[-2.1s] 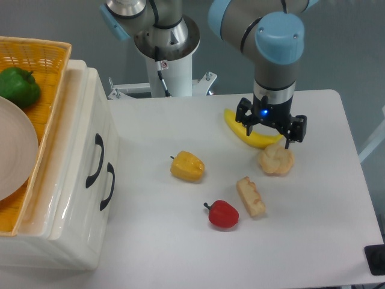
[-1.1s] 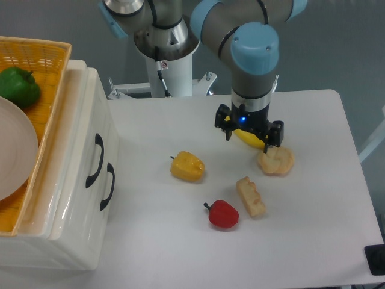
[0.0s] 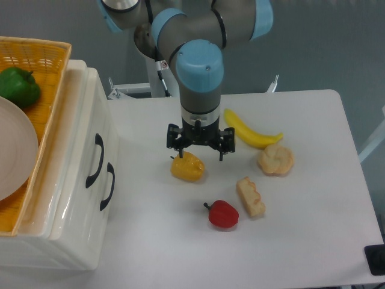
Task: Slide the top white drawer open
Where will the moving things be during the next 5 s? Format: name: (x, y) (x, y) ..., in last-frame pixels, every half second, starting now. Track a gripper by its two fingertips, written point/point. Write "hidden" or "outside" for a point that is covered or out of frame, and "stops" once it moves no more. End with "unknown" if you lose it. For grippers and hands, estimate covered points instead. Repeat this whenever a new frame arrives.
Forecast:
gripper: (220, 158)/(183, 156) (193, 159)/(157, 160) (176, 161)/(139, 161) (164, 158)/(127, 157) (153, 157)/(116, 155) (151, 164)/(113, 162) (143, 166)/(106, 163) (138, 169)/(101, 163) (136, 168)/(99, 162) stops

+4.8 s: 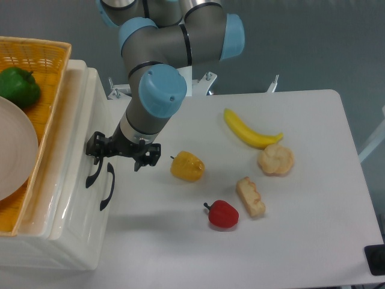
white drawer with black handle: (40, 158) (40, 158) (40, 158) (43, 158) (46, 158) (53, 158) (62, 158) (70, 158) (78, 158) (88, 158) (96, 158)
gripper: (134, 168)/(97, 162) (133, 168)/(96, 162) (134, 169)/(97, 163) (139, 168)/(102, 163) (142, 168)/(105, 163) (148, 169)/(111, 163) (158, 169)/(121, 164) (166, 170)/(129, 164) (173, 170)/(137, 164) (183, 170)/(147, 163) (195, 169)/(160, 162)

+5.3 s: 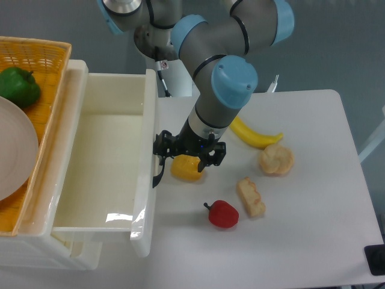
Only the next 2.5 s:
gripper: (198, 169)/(162, 163) (201, 169)/(166, 163) (203, 169)/(168, 163) (204, 168)/(169, 162) (206, 166)/(171, 161) (224, 170)/(187, 162)

